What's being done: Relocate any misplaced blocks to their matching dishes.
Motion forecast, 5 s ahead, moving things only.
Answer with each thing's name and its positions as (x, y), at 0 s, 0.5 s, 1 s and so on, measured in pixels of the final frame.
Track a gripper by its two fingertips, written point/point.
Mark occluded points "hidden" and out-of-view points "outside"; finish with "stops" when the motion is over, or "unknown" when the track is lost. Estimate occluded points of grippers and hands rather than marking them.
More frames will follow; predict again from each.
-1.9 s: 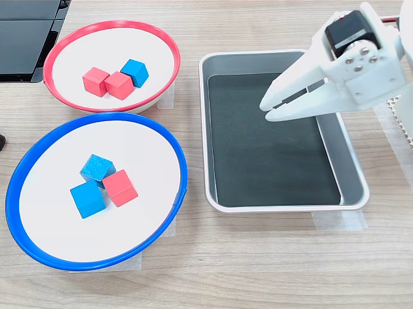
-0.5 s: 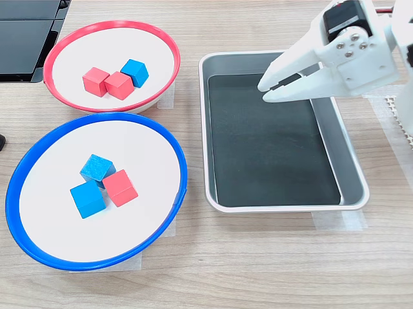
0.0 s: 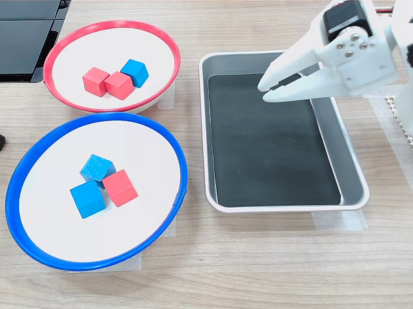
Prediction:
white robot gripper: (259, 89)/(263, 98) (259, 89)/(263, 98) (248, 73)/(254, 82) (237, 57)/(245, 66) (132, 67)/(145, 69) (100, 89)/(110, 84) (111, 136)/(115, 126) (120, 160)/(117, 142) (128, 184)/(119, 158) (135, 203)/(120, 171) (133, 202)/(117, 172)

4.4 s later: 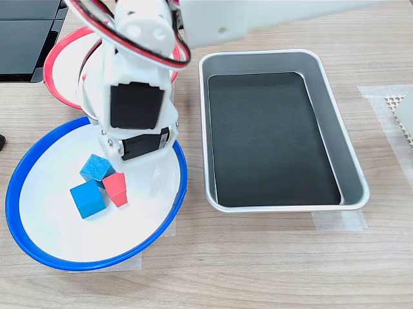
red cube: (120, 188) (117, 187) (115, 187) (112, 186) (106, 188) (108, 167) (81, 81) (92, 87) (98, 92) (101, 95) (101, 95)
blue cube: (97, 171) (94, 172) (91, 173) (88, 174) stops
blue cube: (88, 199) (86, 201) (84, 204) stops
white robot gripper: (136, 203)/(121, 171) (133, 202)/(117, 172) (131, 201)/(114, 172) (129, 200)/(111, 173) (121, 199)/(105, 174) (123, 184)/(110, 155) (88, 104)/(92, 79) (97, 106)/(102, 82) (95, 106)/(102, 79) (104, 82)/(114, 58) (128, 43)/(146, 29)

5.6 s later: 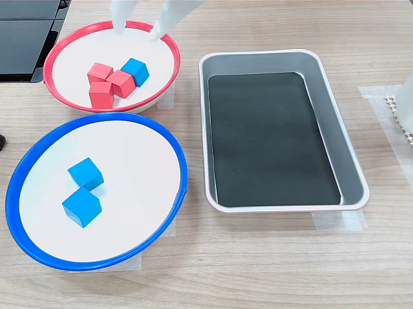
blue cube: (134, 73) (134, 73) (134, 73) (134, 73) (134, 73) (134, 73) (135, 71) (118, 44) (83, 29) (101, 128) (125, 178)
white robot gripper: (119, 33)/(153, 40) (130, 25)/(163, 42) (121, 33)/(154, 54) (121, 40)/(153, 63) (122, 52)/(153, 74) (122, 62)/(152, 82) (125, 64)/(148, 82) (106, 36)/(130, 55) (66, 23)/(98, 40) (79, 134)/(117, 122) (104, 188)/(136, 167)

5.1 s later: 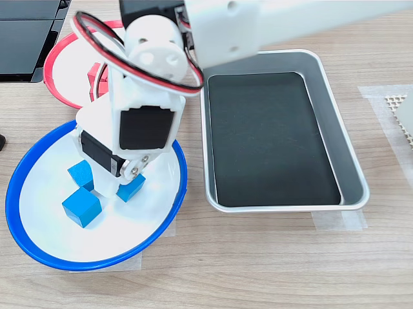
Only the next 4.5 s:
blue cube: (128, 185) (119, 200) (122, 196) stops
white robot gripper: (108, 196)/(139, 173) (99, 214)/(136, 186) (94, 200)/(131, 170) (90, 104)/(123, 92) (160, 34)/(170, 43) (207, 29)/(212, 44) (257, 80)/(262, 92) (270, 108)/(276, 117) stops

